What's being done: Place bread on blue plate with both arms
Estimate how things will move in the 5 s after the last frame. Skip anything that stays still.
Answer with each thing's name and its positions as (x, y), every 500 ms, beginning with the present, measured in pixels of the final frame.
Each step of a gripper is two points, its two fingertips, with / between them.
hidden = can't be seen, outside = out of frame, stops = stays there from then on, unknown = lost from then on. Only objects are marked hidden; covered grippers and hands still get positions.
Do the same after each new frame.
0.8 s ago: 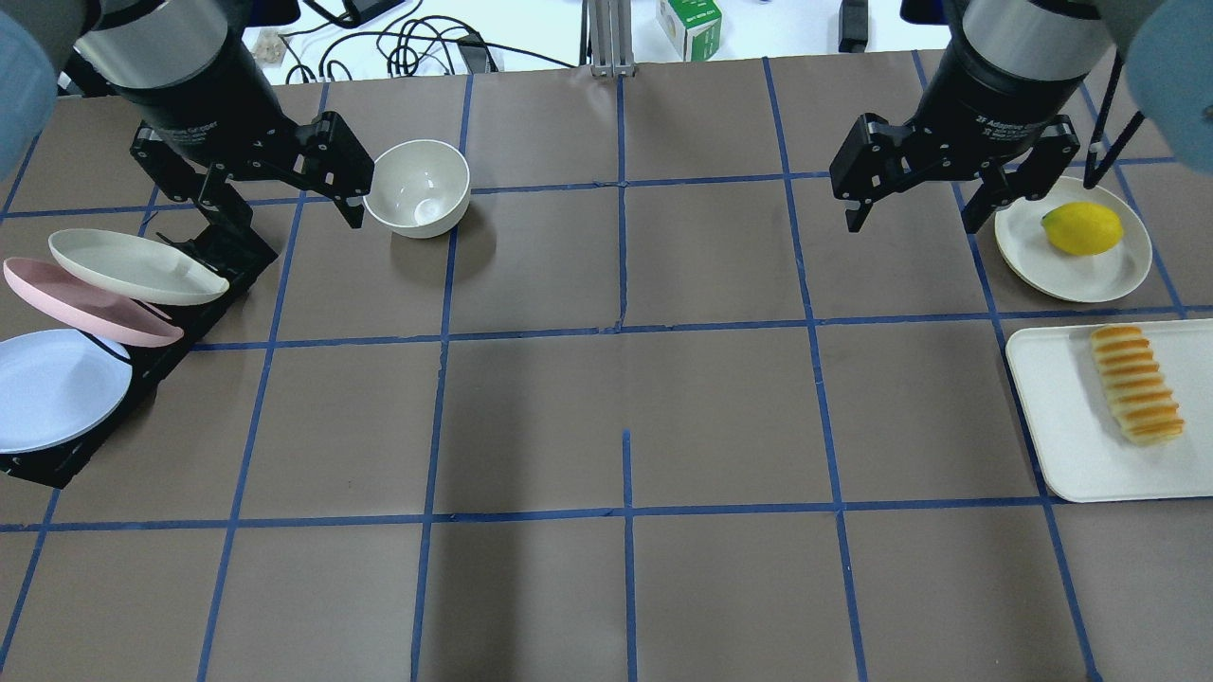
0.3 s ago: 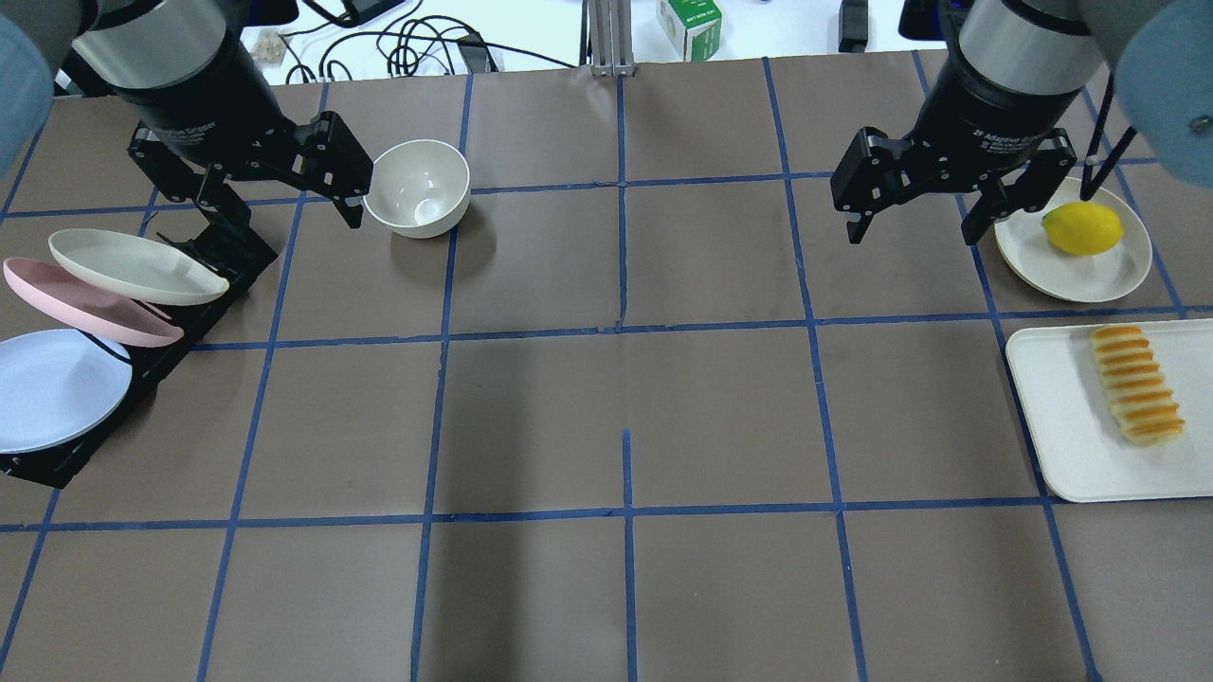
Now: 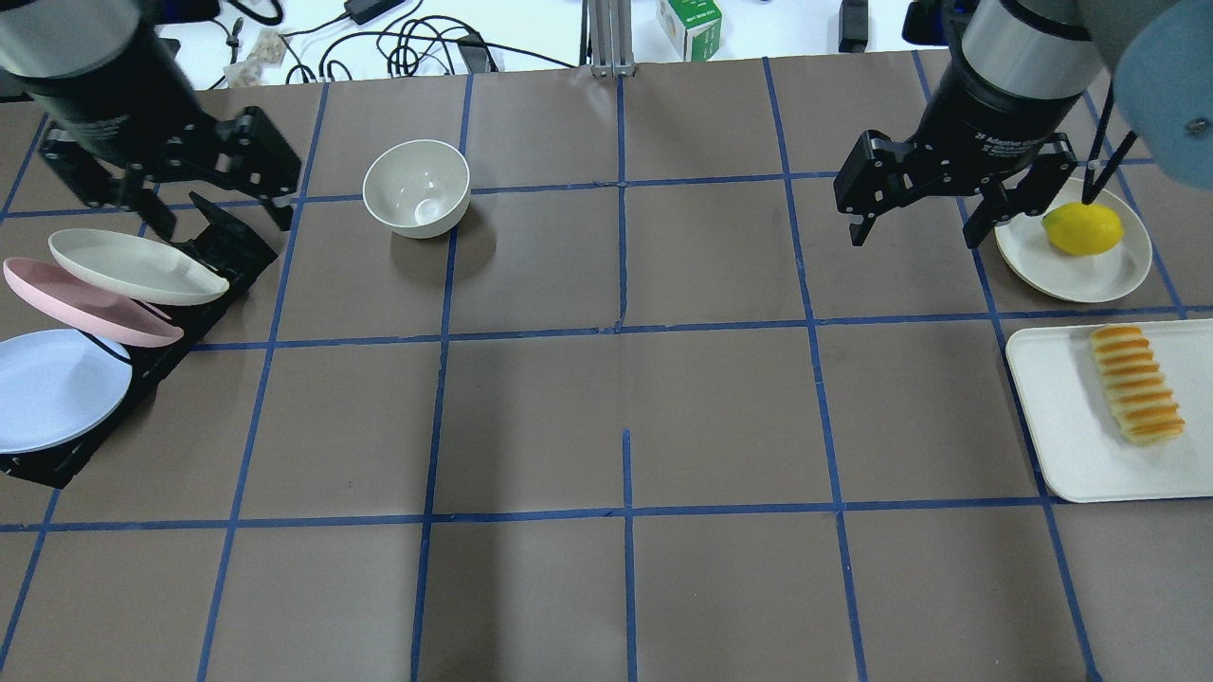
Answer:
ridged golden bread: (1137, 383) (1137, 383) (1137, 383) (1137, 383) (1137, 383) (1137, 383) (1137, 383) (1137, 383) (1153, 378) (1145, 325) (1110, 269)
robot's left gripper: (177, 235)/(284, 226) outside/(34, 289) outside outside outside outside outside/(3, 374) outside outside outside outside
robot's right gripper: (857, 239)/(961, 242) (872, 244)/(977, 245) (974, 254)/(1083, 262) (1080, 293)/(1183, 302) (1160, 346)/outside (1155, 367)/outside (1126, 383)/(1199, 387) (1105, 395)/(1176, 404) (1130, 401)/(1164, 405) (1159, 351)/(1176, 353) (1106, 290)/(1118, 291)

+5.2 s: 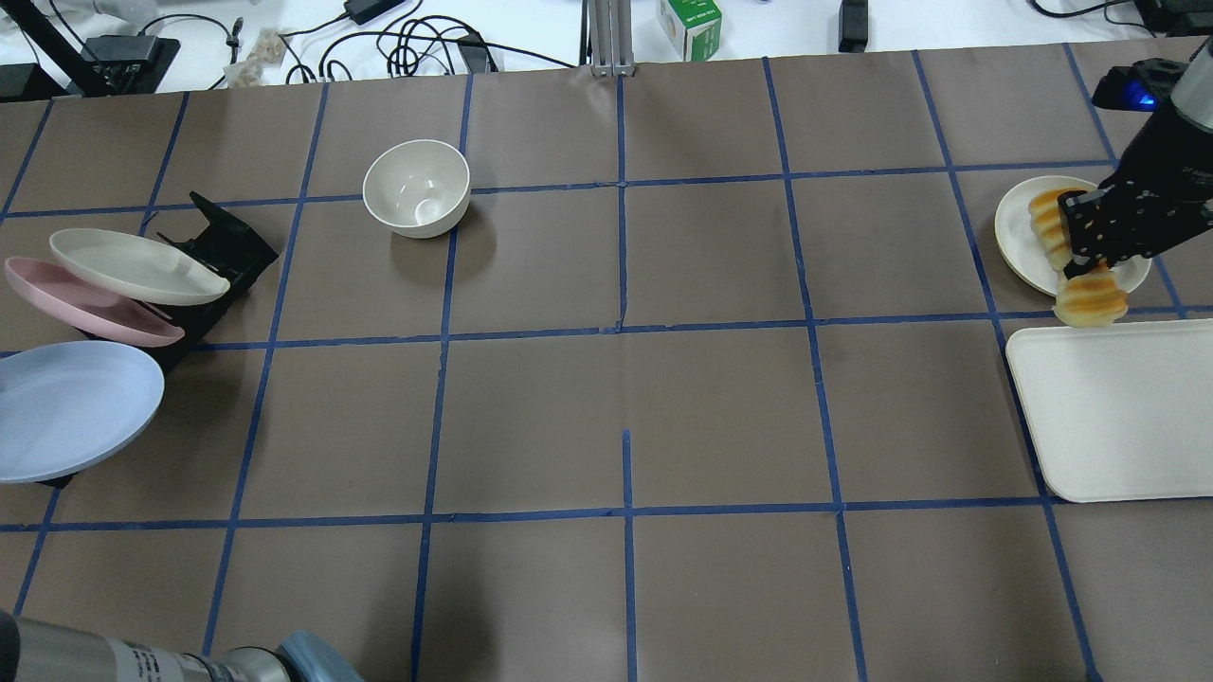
blue plate: (59, 413) (180, 419) (357, 349) (497, 308) (596, 311) (613, 335) stops
ridged golden bread: (1077, 256) (1012, 244) (935, 245) (899, 253) (870, 255) (814, 255) (731, 268) (652, 300) (623, 333) (615, 346) (616, 349)
robot's left gripper: outside (114, 409)/(114, 409) (290, 339)/(290, 339) (439, 304)/(439, 304) (527, 319)/(527, 319) (545, 340)/(545, 340) (493, 305)/(539, 291) (379, 231)/(459, 225) (277, 221)/(375, 225) (261, 224)/(362, 224) (266, 224)/(366, 225)
robot's right gripper: (1071, 280)/(1083, 281) (1007, 267)/(1018, 269) (930, 268)/(941, 270) (895, 274)/(908, 276) (865, 275)/(877, 276) (817, 275)/(828, 276) (726, 286)/(736, 287) (647, 314)/(656, 315) (618, 349)/(627, 349) (604, 365)/(615, 365) (577, 348)/(643, 346)

